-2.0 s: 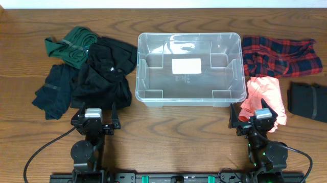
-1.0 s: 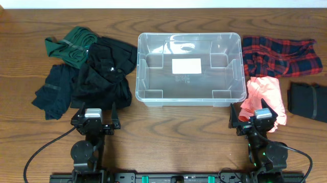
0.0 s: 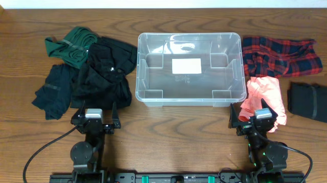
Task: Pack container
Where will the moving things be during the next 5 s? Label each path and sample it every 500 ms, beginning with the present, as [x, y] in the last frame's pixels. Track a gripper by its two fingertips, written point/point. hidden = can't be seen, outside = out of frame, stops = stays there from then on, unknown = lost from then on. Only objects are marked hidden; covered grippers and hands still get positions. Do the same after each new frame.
large black garment: [104, 74] [104, 74] [104, 74] [104, 74] [104, 74] [104, 74] [103, 75] [92, 52] [123, 37] [166, 45] [174, 57]
robot's left gripper: [85, 101]/[113, 102] [77, 87]/[108, 88] [72, 50]/[102, 55] [61, 55]/[89, 57] [74, 71]/[97, 72] [88, 77]/[98, 78] [92, 79]/[93, 79] [75, 50]/[77, 50] [105, 33]/[107, 33] [152, 48]/[154, 48] [162, 61]/[164, 61]

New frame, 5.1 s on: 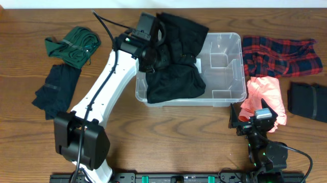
large black garment: [175, 59] [170, 60] [168, 61] [170, 62] [175, 62] [175, 65] [174, 70] [174, 72] stops
robot's left gripper: [162, 64]/[164, 64] [156, 69]/[157, 68] [154, 69]/[156, 69] [156, 70]/[158, 70] [165, 67]/[166, 67] [161, 73]/[164, 72] [149, 67]/[169, 64] [161, 53]/[162, 53] [156, 72]/[156, 72] [154, 68]/[155, 68] [140, 82]/[141, 82]

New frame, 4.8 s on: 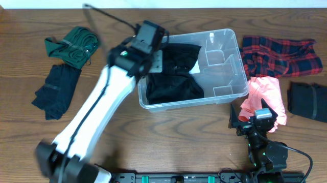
robot's left gripper: [144, 62]/[145, 62] [140, 105]/[140, 105] [146, 114]/[146, 114] [146, 112]/[146, 112] [145, 111]/[146, 111] [144, 111]/[145, 111] [144, 110]/[145, 110] [146, 109]/[146, 109] [143, 108]/[144, 108] [141, 106]/[142, 106] [126, 98]/[126, 98]

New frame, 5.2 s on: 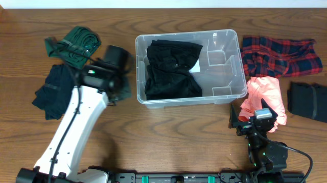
navy folded garment: [57, 91] [57, 91] [57, 91] [57, 91] [56, 86] [56, 77] [79, 57] [138, 46] [163, 56] [176, 62] [197, 72]
robot's left gripper: [108, 93]/[112, 92] [57, 76]/[79, 63] [35, 68]/[61, 56] [48, 76]/[73, 72] [54, 85]/[74, 83] [64, 82]/[65, 82] [81, 38]/[82, 38] [164, 40]/[166, 40] [170, 50]/[171, 51] [174, 52]/[175, 52] [204, 68]/[205, 69]

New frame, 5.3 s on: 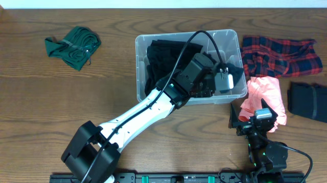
navy folded garment: [211, 78] [217, 66] [214, 66] [210, 66] [214, 65] [221, 63] [221, 66] [217, 69] [214, 72] stops
robot's left gripper: [215, 76]/[215, 77] [218, 55]/[218, 56] [219, 45]/[220, 45] [205, 59]/[206, 59] [209, 60]/[210, 60] [223, 55]/[224, 55] [220, 60]/[222, 60] [213, 59]/[232, 57] [194, 56]/[212, 60] [118, 20]/[140, 25] [84, 22]/[109, 31]

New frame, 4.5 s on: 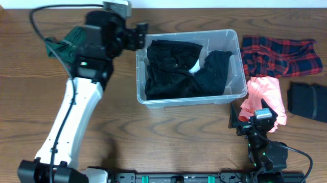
green folded garment: [74, 47] [74, 47] [74, 47] [74, 47] [74, 47] [81, 41] [118, 43] [154, 45] [169, 50] [171, 57] [172, 60]
robot's left gripper: [118, 20]/[140, 25] [84, 22]/[109, 31] [64, 42]/[87, 50] [69, 48]/[90, 57] [77, 52]/[83, 55] [80, 39]/[82, 39] [136, 31]/[137, 32] [161, 41]/[161, 42] [165, 51]/[165, 52] [158, 53]/[168, 73] [164, 54]/[173, 76]

